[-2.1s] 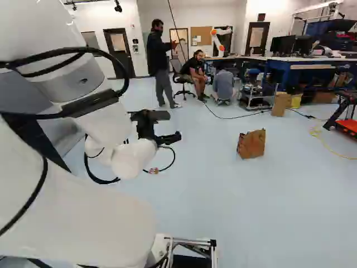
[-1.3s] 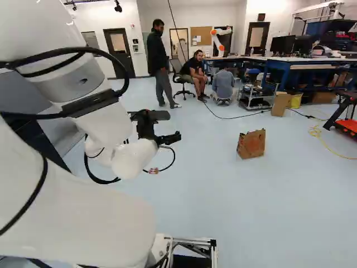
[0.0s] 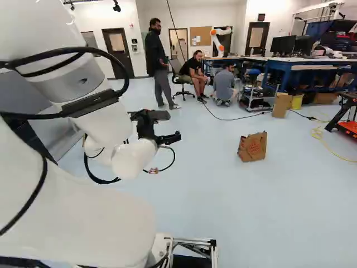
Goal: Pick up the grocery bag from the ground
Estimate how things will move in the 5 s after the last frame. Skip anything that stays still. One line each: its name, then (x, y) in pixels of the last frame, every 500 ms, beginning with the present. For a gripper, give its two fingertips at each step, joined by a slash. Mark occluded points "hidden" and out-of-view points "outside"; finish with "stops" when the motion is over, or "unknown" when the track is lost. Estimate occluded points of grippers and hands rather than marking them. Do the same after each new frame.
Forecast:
brown paper grocery bag: (253, 147) (232, 147) (208, 148) (189, 153) (187, 163) (185, 174) (184, 184) stops
robot's right gripper: (154, 133)/(178, 133) (154, 133)/(178, 133) (154, 133)/(178, 133) (154, 133)/(178, 133) (154, 133)/(178, 133) (154, 133)/(178, 133) (154, 132)/(179, 132) (156, 132)/(180, 132) (160, 145)/(181, 145) (165, 150)/(185, 151) (170, 152)/(188, 153)

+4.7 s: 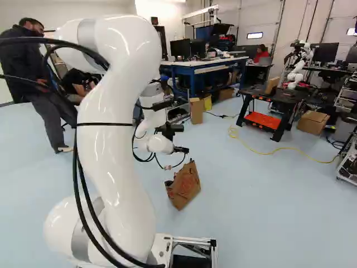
brown paper grocery bag: (184, 185) (184, 185) (184, 185) (184, 185) (184, 185) (184, 185) (184, 185) (184, 185) (182, 183) (178, 179) (177, 176)
robot's right gripper: (167, 151)/(186, 152) (171, 153)/(189, 154) (174, 156)/(190, 158) (174, 168)/(190, 169) (174, 174)/(190, 175) (174, 177)/(190, 178) (181, 178)/(184, 178) (182, 178)/(183, 178) (182, 175)/(182, 175) (181, 171)/(182, 171) (179, 168)/(180, 168)

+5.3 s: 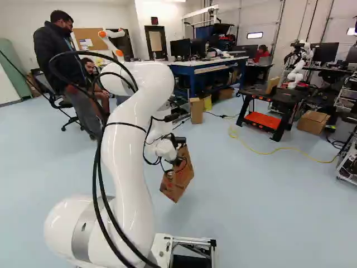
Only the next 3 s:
brown paper grocery bag: (177, 173) (176, 164) (175, 153) (176, 140) (177, 127) stops
robot's right gripper: (178, 165)/(179, 165) (177, 157)/(178, 157) (176, 146)/(177, 146) (175, 135)/(176, 135) (173, 122)/(174, 122) stops

